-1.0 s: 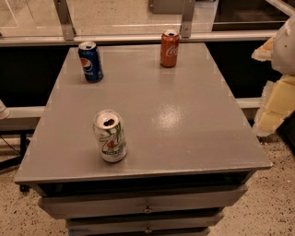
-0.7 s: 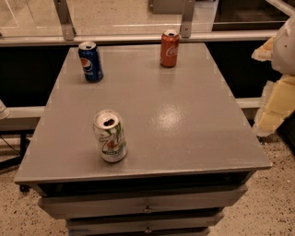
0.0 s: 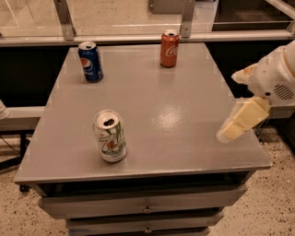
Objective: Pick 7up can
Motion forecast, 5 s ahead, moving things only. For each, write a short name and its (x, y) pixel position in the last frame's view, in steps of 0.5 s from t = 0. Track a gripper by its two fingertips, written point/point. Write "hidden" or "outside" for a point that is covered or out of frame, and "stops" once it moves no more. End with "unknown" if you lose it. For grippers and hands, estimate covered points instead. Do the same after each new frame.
robot gripper: (233, 77)/(221, 138) (214, 81)/(194, 131) (195, 74)/(171, 119) (168, 71)/(142, 123) (139, 75)/(110, 138) (123, 80)/(93, 151) (131, 83)/(103, 154) (140, 87)/(116, 158) (135, 89)/(115, 163) (121, 99)/(106, 169) (108, 110)/(94, 171)

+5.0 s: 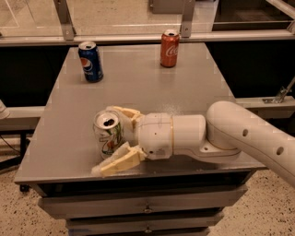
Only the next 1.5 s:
white and green 7up can: (110, 136) (103, 141) (106, 130) (109, 118)
robot gripper: (108, 110)/(94, 171) (98, 125)/(90, 157) (100, 115)/(93, 142) (103, 104)/(95, 130)

